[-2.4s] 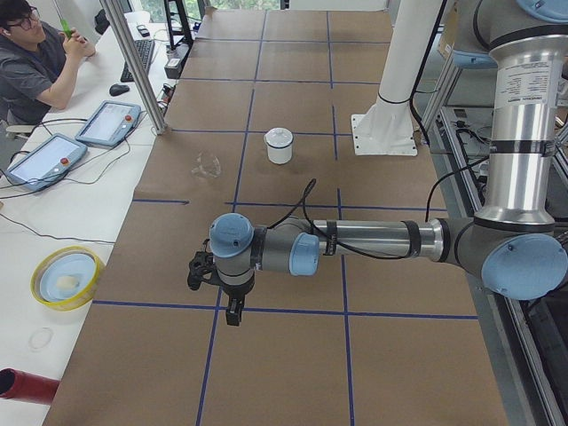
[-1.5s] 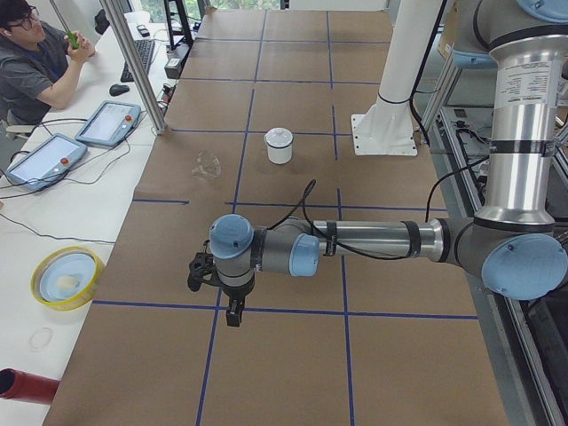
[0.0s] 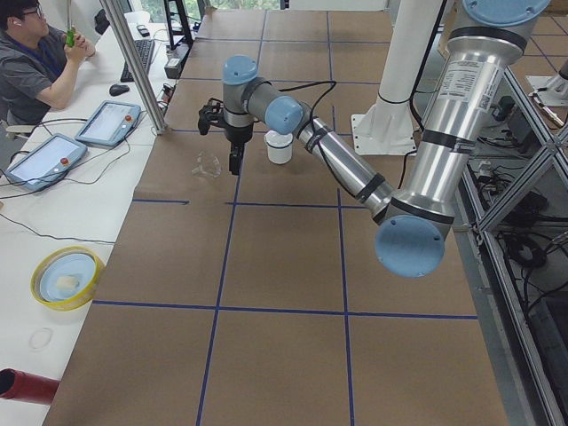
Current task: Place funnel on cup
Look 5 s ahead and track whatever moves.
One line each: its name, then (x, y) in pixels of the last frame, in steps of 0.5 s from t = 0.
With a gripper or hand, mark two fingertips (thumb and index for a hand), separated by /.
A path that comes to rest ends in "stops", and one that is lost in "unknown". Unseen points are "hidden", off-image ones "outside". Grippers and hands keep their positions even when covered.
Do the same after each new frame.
green-handled reacher stick: (69, 24) (66, 23) (63, 24) (62, 27) (61, 30) (60, 33) (61, 34) (65, 41) (68, 46) stops
human hand (person's left) on the right: (76, 35)/(72, 31) (74, 34)/(69, 30) (72, 33)/(67, 29) (69, 31)/(67, 30) (66, 28)/(67, 31) (64, 27)/(67, 31) (62, 27)/(66, 30) (61, 29)/(58, 32) (60, 31)/(51, 34) stops
robot's left gripper: (235, 175)/(240, 153) (251, 149)/(254, 130) (265, 138)/(265, 121) (275, 137)/(275, 122) (280, 137)/(279, 123) (279, 137)/(279, 126) (281, 137)/(280, 127) (281, 138)/(280, 129) (281, 137)/(280, 129) (282, 133)/(281, 127) (279, 125)/(278, 119)

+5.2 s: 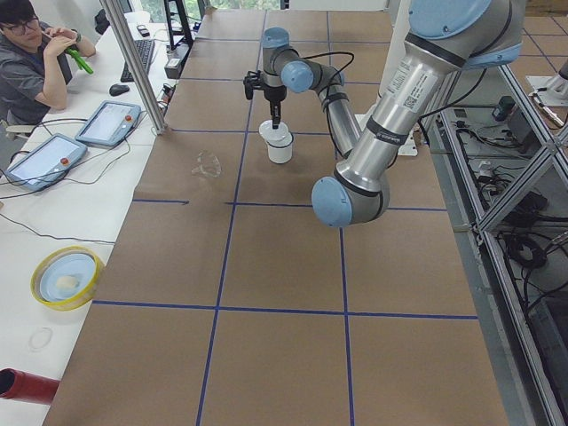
white round lid: (273, 130) (276, 153) (274, 172) (273, 182) stops
green-handled reacher stick: (70, 51) (70, 50) (71, 50) (71, 48) (71, 46) (71, 46) (72, 48) (72, 49) (75, 58) (79, 69) (84, 78)
human hand (person's right) on the left: (66, 38)/(76, 40) (66, 38)/(76, 41) (66, 38)/(76, 40) (63, 35)/(73, 36) (59, 30)/(67, 28) (59, 30)/(68, 29) (61, 32)/(70, 32) (63, 34)/(73, 35) (65, 38)/(76, 40) (67, 42)/(79, 46) (68, 47)/(82, 52)
human hand (person's left) on the right: (57, 29)/(46, 32) (58, 30)/(47, 33) (58, 31)/(47, 32) (59, 30)/(49, 31) (60, 28)/(51, 28) (61, 28)/(52, 28) (61, 29)/(52, 30) (62, 29)/(52, 31) (63, 32)/(52, 33) (63, 35)/(52, 35) (65, 38)/(53, 37)
robot's left gripper: (276, 129)/(275, 123) (280, 156)/(279, 149) (278, 176)/(277, 169) (275, 183)/(275, 176) (276, 183)/(275, 168) (273, 177)/(269, 159) (253, 162)/(240, 145) (229, 155)/(212, 141) (223, 159)/(206, 145) (217, 162)/(201, 147) (214, 163)/(198, 148)

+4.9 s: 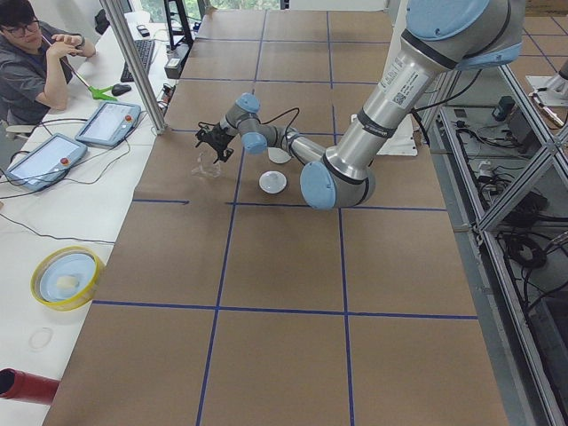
clear funnel: (207, 166) (207, 166) (208, 155) (220, 141) (242, 129) (260, 124) (273, 122) (283, 122) (281, 130) (280, 135) (280, 135)
green-handled reacher stick: (82, 78) (92, 79) (86, 64) (70, 48) (48, 37) (32, 37) (25, 52) (22, 73) (15, 78) (11, 79) (12, 72)
human hand (person's right) on the left: (68, 46)/(82, 51) (69, 50)/(83, 56) (70, 47)/(82, 52) (63, 41)/(73, 42) (49, 43)/(57, 41) (36, 66)/(44, 68) (20, 77)/(27, 77) (3, 81)/(8, 78) (5, 81)/(12, 82) (6, 80)/(13, 83) (3, 75)/(10, 78)
human hand (person's left) on the right: (64, 37)/(52, 36) (67, 40)/(57, 41) (64, 34)/(54, 35) (59, 22)/(50, 22) (50, 14)/(46, 15) (34, 24)/(43, 27) (22, 44)/(26, 48) (12, 68)/(4, 72) (9, 74)/(10, 79) (8, 77)/(15, 84) (8, 75)/(15, 82)
robot's left gripper: (215, 163)/(199, 148) (209, 161)/(199, 151) (200, 150)/(199, 149) (208, 130)/(208, 129) (238, 120)/(237, 119) (257, 121)/(257, 120) (273, 114)/(273, 113) (282, 116)/(282, 116) (282, 119)/(282, 119) (282, 122)/(280, 116) (284, 119)/(280, 104)

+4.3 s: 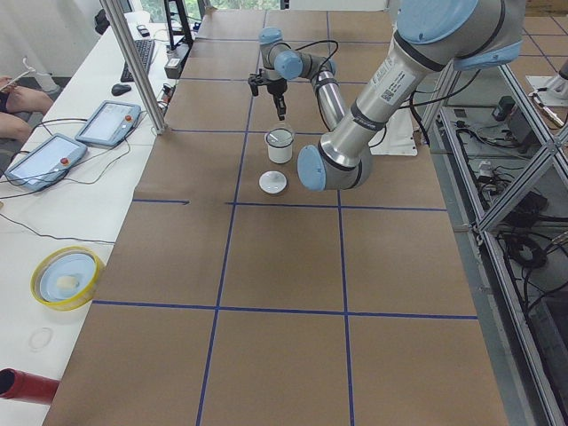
green-handled reacher stick: (11, 82) (12, 74) (11, 71) (8, 68) (9, 63) (12, 66) (16, 69) (18, 71) (13, 68) (12, 70) (14, 75)
robot's left gripper: (282, 121)/(281, 117) (282, 121)/(278, 108) (279, 119)/(275, 102) (247, 146)/(250, 128) (230, 224)/(241, 200) (244, 297)/(250, 267) (247, 310)/(253, 279) stops

